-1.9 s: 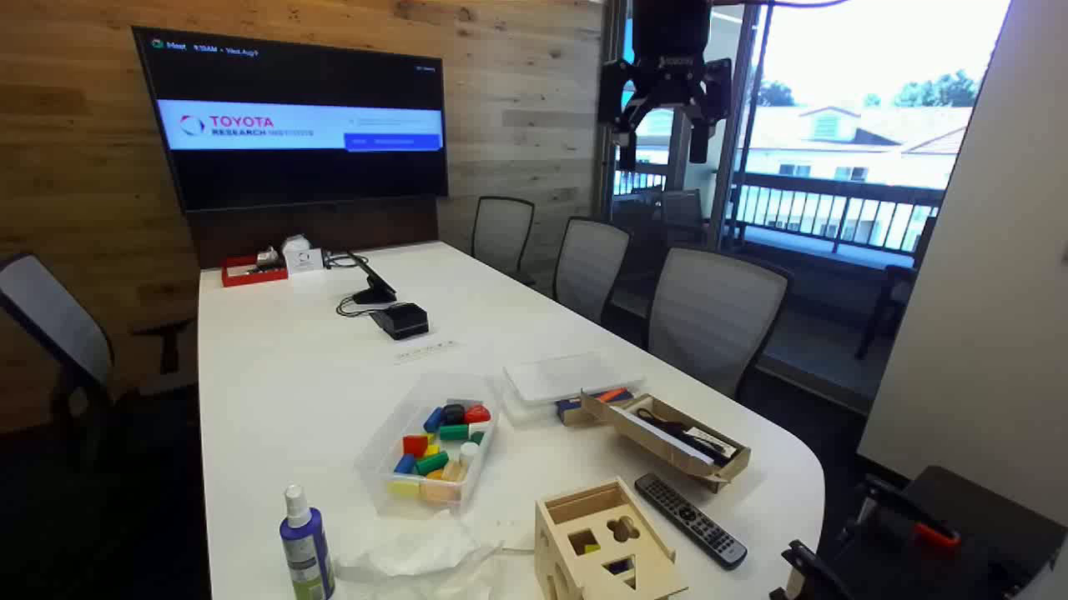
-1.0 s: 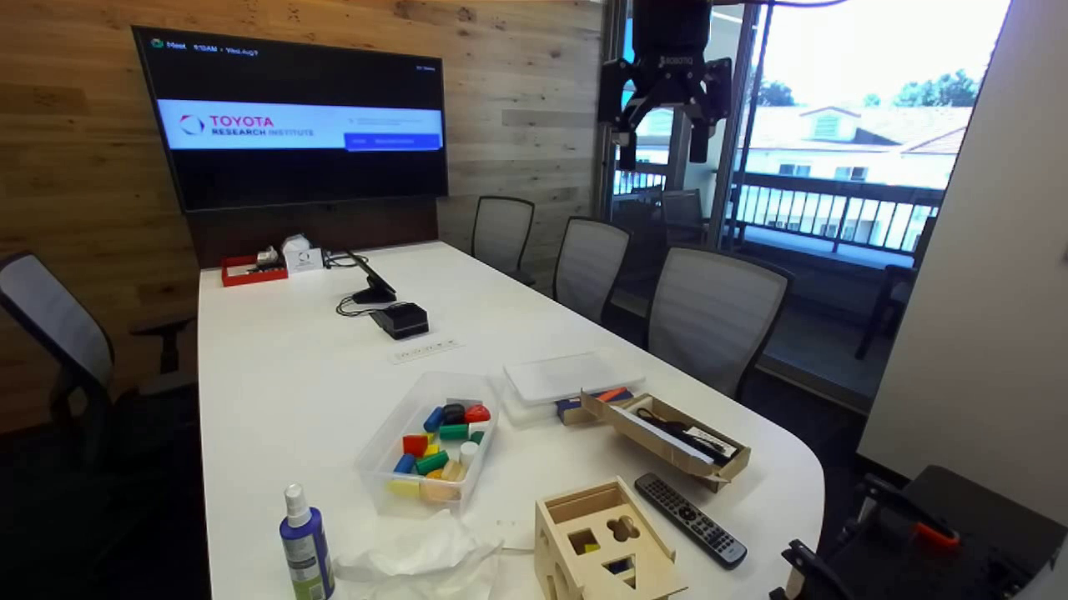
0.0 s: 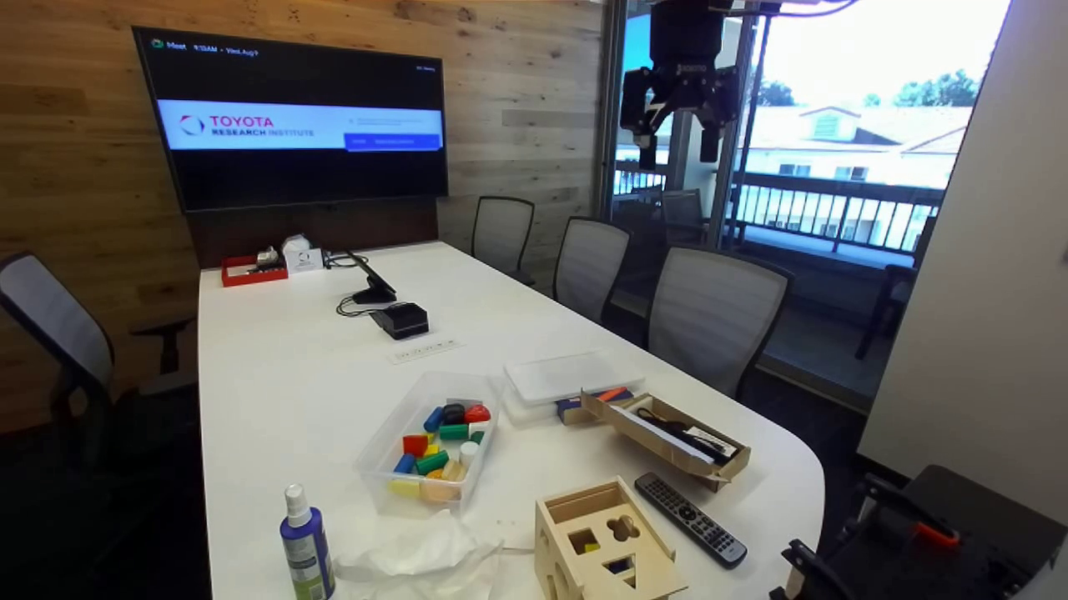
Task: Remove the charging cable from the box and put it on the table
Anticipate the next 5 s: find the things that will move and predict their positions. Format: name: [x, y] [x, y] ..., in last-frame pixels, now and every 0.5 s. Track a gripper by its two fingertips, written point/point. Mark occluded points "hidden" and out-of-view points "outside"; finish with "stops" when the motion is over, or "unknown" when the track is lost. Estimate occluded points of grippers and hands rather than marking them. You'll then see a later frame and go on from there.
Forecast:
gripper: [701, 163]/[646, 169] [718, 202]/[683, 209] [720, 279]/[697, 292] [728, 338]/[707, 353] [711, 381]/[693, 394] [700, 406]/[680, 417] [691, 412]/[672, 423] [683, 427]/[665, 437] [683, 427]/[665, 437] [687, 428]/[669, 437] [700, 437]/[682, 444]

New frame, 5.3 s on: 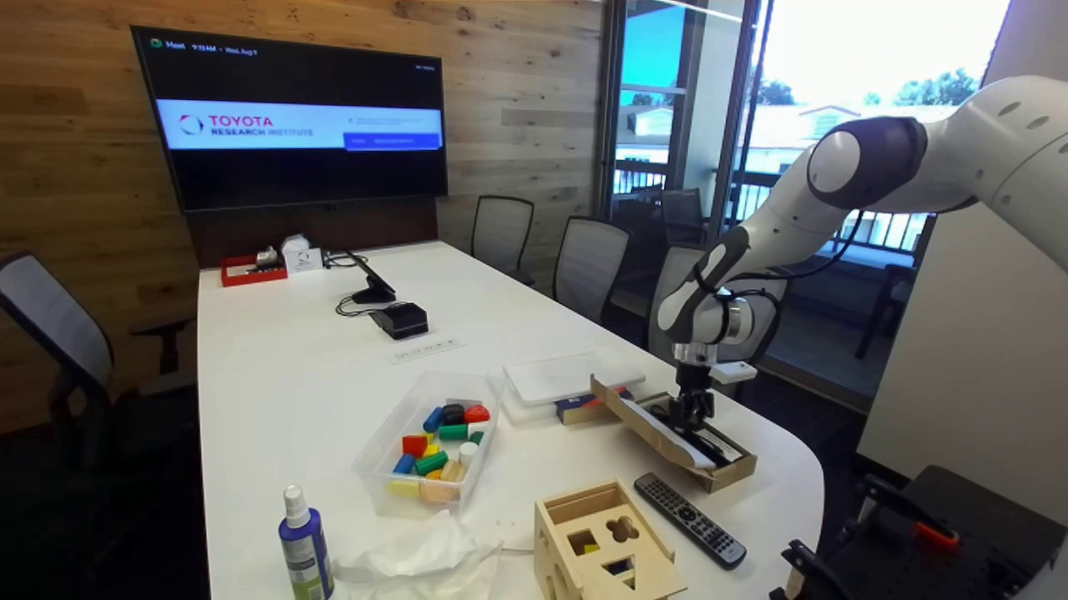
black charging cable with adapter: [694, 438] [697, 436] [689, 432] [683, 402] [677, 373] [675, 343] [688, 309] [705, 294] [739, 338] [719, 382] [720, 408]
open cardboard box: [676, 437] [680, 445] [674, 442] [664, 441] [654, 440] [646, 441] stops
gripper: [695, 439]/[683, 443] [685, 440]/[682, 441] [672, 432]/[672, 432] [666, 397]/[666, 397] [670, 342]/[670, 342] [687, 267]/[687, 267] [699, 212]/[699, 212] [733, 209]/[733, 209] [752, 248]/[752, 248] [742, 313]/[742, 313] [744, 359]/[744, 359]

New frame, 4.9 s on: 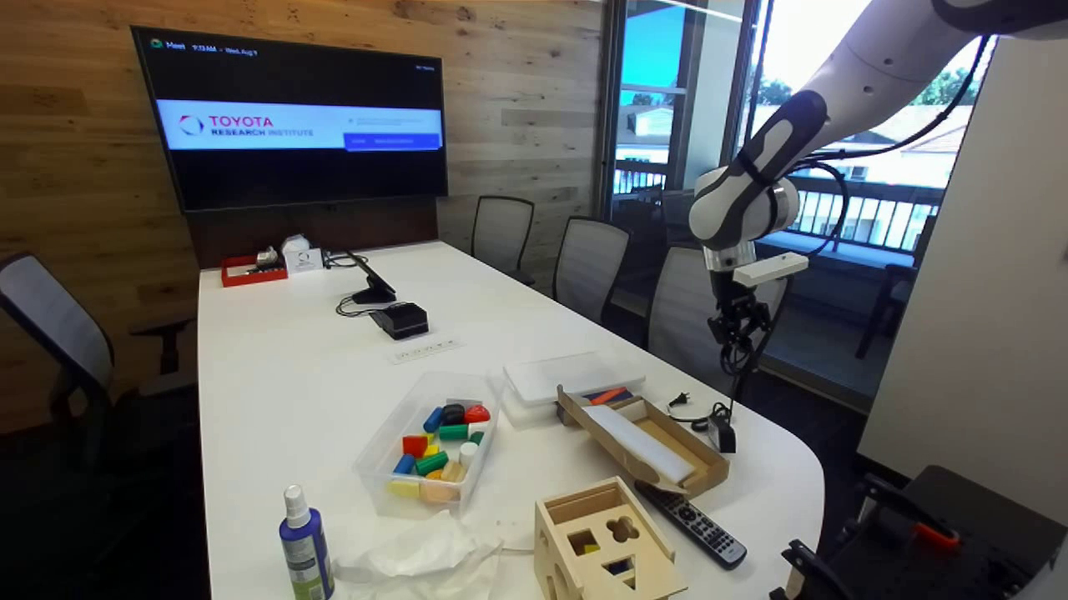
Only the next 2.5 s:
black charging cable with adapter: [719, 407] [724, 418] [724, 421] stops
gripper: [743, 355]/[743, 355] [748, 383]/[748, 383] [741, 408]/[741, 408] [751, 426]/[751, 426] [743, 432]/[738, 433] [745, 417]/[722, 419]

